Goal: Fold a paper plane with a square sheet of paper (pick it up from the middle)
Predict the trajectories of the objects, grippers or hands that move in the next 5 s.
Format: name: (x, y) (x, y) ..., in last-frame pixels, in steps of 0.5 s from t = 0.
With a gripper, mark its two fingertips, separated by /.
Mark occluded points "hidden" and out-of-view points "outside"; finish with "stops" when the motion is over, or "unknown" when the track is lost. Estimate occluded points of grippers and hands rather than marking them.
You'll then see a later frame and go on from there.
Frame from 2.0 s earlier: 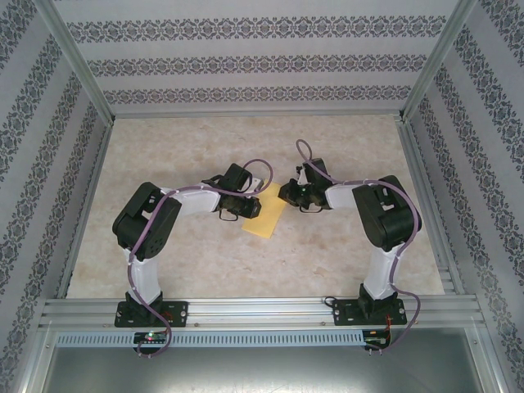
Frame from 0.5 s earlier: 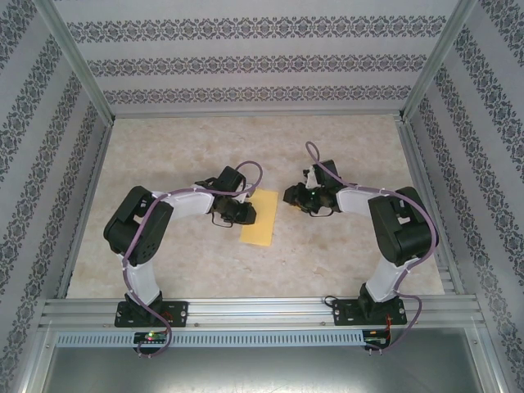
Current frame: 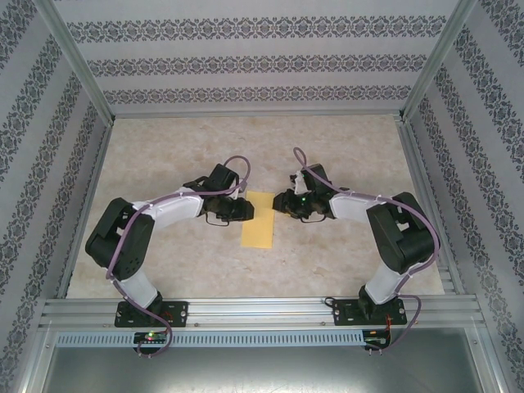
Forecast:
robot's left gripper: (244, 217)/(252, 216) (236, 200)/(246, 200) (240, 197)/(250, 196) (241, 200)/(251, 200) (234, 214)/(244, 212) (242, 218)/(252, 217) (247, 221)/(254, 220) stops
robot's right gripper: (273, 207)/(278, 210) (266, 224)/(269, 226) (266, 228)/(269, 229) (266, 225)/(269, 226) (268, 227)/(272, 229) (272, 206)/(281, 208) (270, 196)/(278, 199) (273, 194)/(282, 197) (270, 192)/(278, 195) (266, 198)/(275, 200) (271, 196)/(281, 198)

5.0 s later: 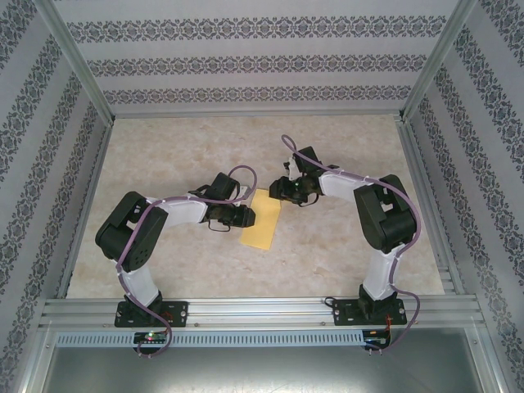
yellow sheet of paper: (261, 219) (261, 219) (261, 219) (261, 219) (260, 218) (260, 218) (258, 216) (256, 203) (254, 191) (254, 186) (254, 181)
robot's left gripper: (246, 221)/(253, 222) (247, 221)/(253, 222) (247, 221)/(253, 222) (247, 221)/(253, 222) (247, 221)/(254, 222) (247, 221)/(254, 222) (246, 219)/(256, 219) (238, 200)/(254, 200) (233, 200)/(247, 198) (241, 195)/(250, 193) (242, 198)/(247, 197)
robot's right gripper: (271, 196)/(281, 198) (273, 199)/(283, 202) (272, 198)/(281, 201) (270, 201)/(279, 204) (270, 205)/(277, 209) (268, 210)/(273, 213) (269, 208)/(270, 209) (267, 197)/(267, 197) (264, 180)/(264, 180) (263, 172)/(263, 172) (266, 170)/(266, 170)

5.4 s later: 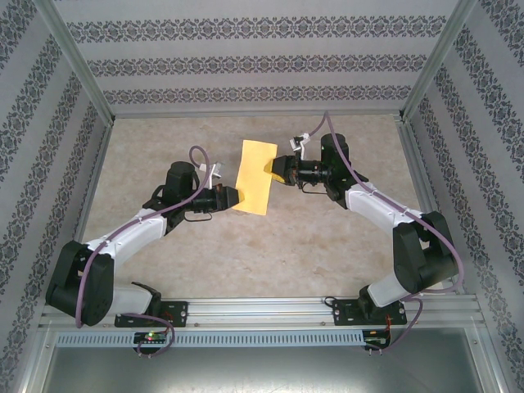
yellow sheet of paper: (255, 177) (255, 176) (256, 176) (255, 173) (251, 169) (253, 169) (255, 181) (257, 196) (259, 208) stops
robot's left gripper: (243, 198)/(244, 197) (244, 190)/(245, 190) (241, 185)/(243, 185) (238, 185)/(238, 185) (236, 182)/(236, 181) (233, 182)/(237, 180) (225, 196)/(236, 192) (223, 221)/(235, 215) (229, 230)/(241, 224) (235, 235)/(247, 228) (240, 229)/(250, 223)
robot's right gripper: (265, 169)/(266, 171) (262, 173)/(264, 177) (261, 177)/(263, 181) (259, 180)/(261, 183) (254, 181)/(255, 183) (257, 182)/(257, 182) (265, 188)/(265, 188) (264, 207)/(264, 207) (264, 216)/(264, 216) stops

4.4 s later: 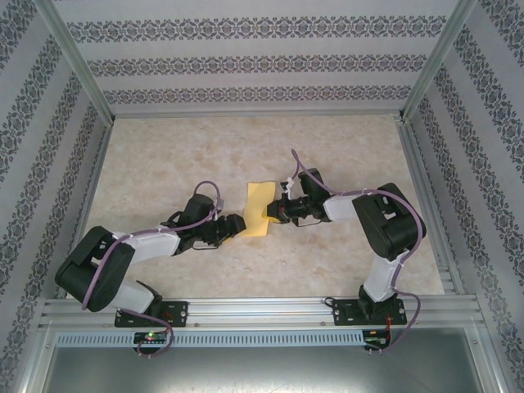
yellow sheet of paper: (259, 209) (259, 209) (259, 209) (259, 210) (261, 210) (264, 211) (267, 213) (269, 217) (271, 221) stops
robot's left gripper: (234, 235)/(246, 227) (238, 232)/(249, 225) (241, 226)/(250, 220) (244, 222)/(248, 220) (248, 222)/(248, 222) (250, 224)/(250, 224) (251, 225)/(251, 224) (254, 225)/(254, 225) (256, 230)/(257, 230) (264, 233)/(265, 233) (273, 234)/(273, 234)
robot's right gripper: (263, 216)/(263, 216) (263, 215)/(263, 215) (263, 215)/(263, 215) (264, 217)/(264, 217) (264, 219)/(265, 219) (266, 213)/(272, 217) (277, 211)/(285, 214) (281, 213)/(287, 215) (279, 218)/(284, 219) stops

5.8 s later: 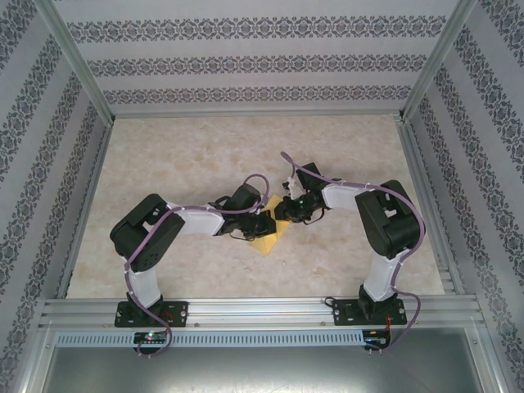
robot's left gripper: (276, 231)/(276, 231) (275, 232)/(275, 232) (274, 232)/(274, 232) (273, 232)/(276, 232) (274, 231)/(281, 229) (273, 231)/(274, 231) (273, 231)/(274, 231) (273, 231)/(274, 231) (273, 230)/(274, 230) (270, 230)/(270, 230) (264, 228)/(265, 228)
robot's right gripper: (275, 219)/(279, 220) (275, 219)/(279, 220) (275, 219)/(279, 220) (275, 219)/(279, 220) (277, 219)/(281, 220) (281, 215)/(284, 216) (280, 227)/(280, 227) (278, 233)/(278, 233) stops

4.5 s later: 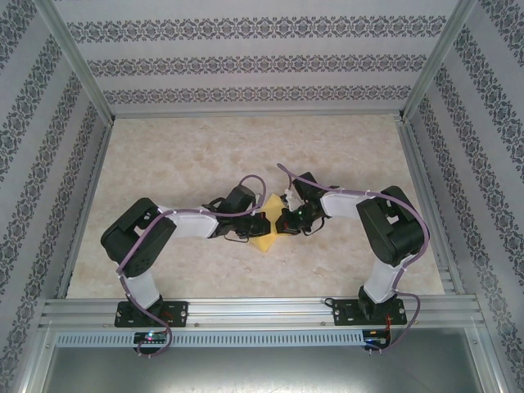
robot's left gripper: (269, 230)/(270, 230) (264, 228)/(265, 228) (262, 224)/(263, 224) stops
robot's right gripper: (277, 234)/(277, 234) (277, 234)/(277, 234) (277, 234)/(277, 234) (277, 233)/(277, 233) (278, 233)/(280, 233) (272, 224)/(273, 224) (260, 234)/(260, 234) (258, 242)/(258, 242) (257, 245)/(257, 245) (257, 248)/(257, 248) (257, 250)/(257, 250)

